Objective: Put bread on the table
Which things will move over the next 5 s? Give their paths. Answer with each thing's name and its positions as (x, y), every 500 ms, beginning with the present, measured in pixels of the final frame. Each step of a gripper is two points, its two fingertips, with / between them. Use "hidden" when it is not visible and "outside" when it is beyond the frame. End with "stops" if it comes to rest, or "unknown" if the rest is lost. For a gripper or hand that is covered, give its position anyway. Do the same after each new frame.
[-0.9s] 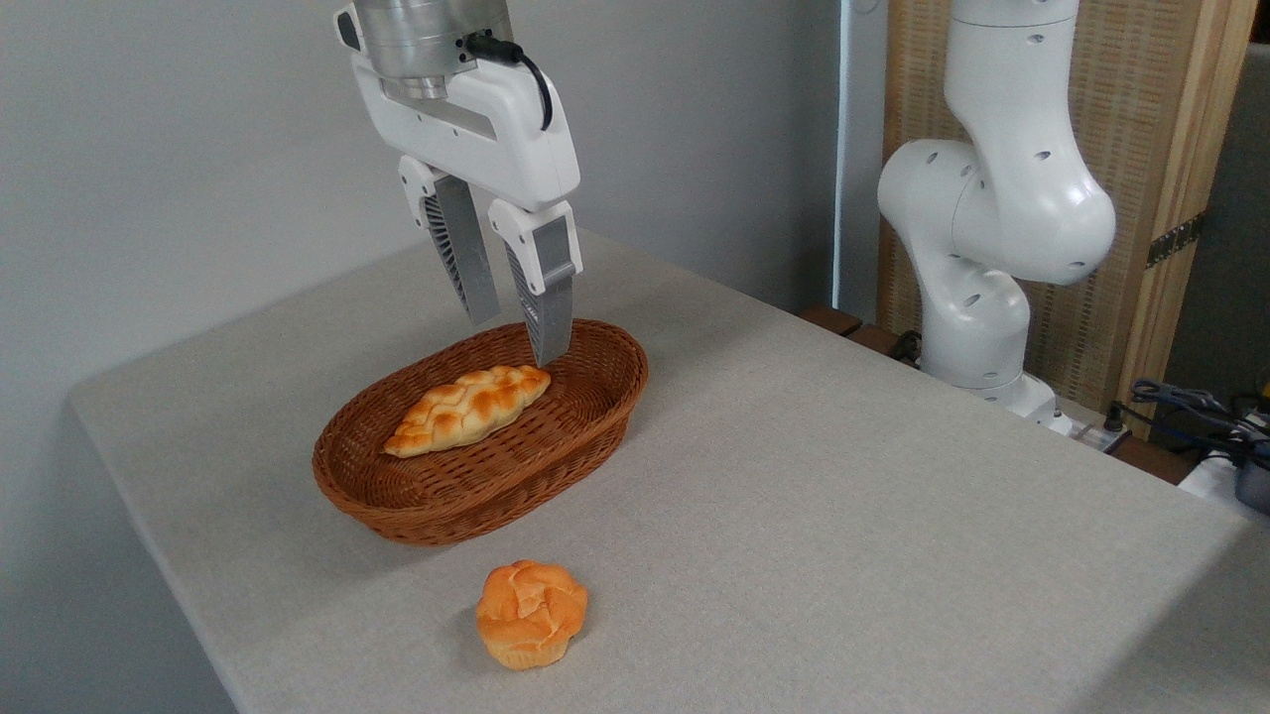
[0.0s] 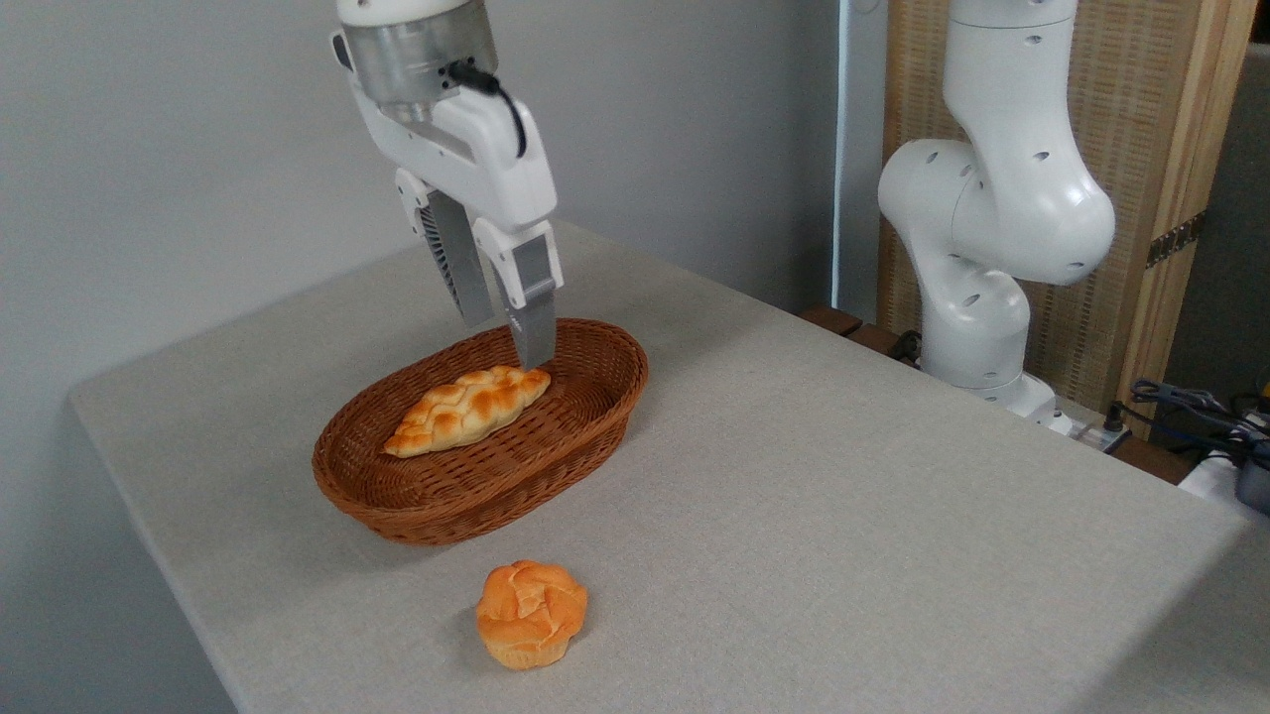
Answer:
long braided bread: (466, 411) (466, 411) (466, 411) (464, 409) (464, 413) (448, 407) (538, 447) (627, 488) (678, 547) (706, 592) (722, 619)
robot gripper: (536, 365)/(476, 321) (509, 389)/(472, 351) (506, 426)/(478, 389) (502, 442)/(474, 403) (494, 426)/(480, 407) (472, 411)/(460, 393) (562, 448)/(547, 430) (653, 486)/(634, 467) (696, 535)/(672, 511) (703, 541)/(660, 499) (655, 509)/(600, 454)

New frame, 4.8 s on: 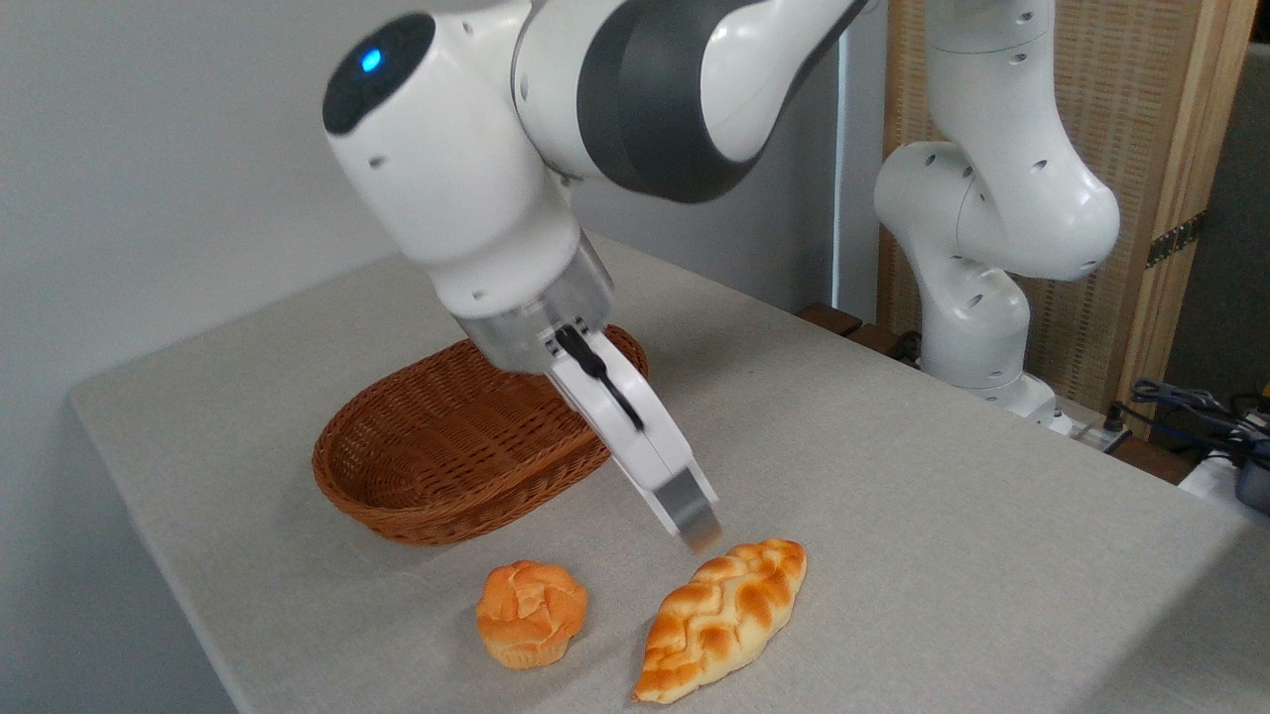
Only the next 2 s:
robot gripper: (707, 545)/(653, 492) (579, 454)/(522, 398) (483, 380)/(424, 324) (511, 376)/(455, 324) (522, 371)/(464, 321)

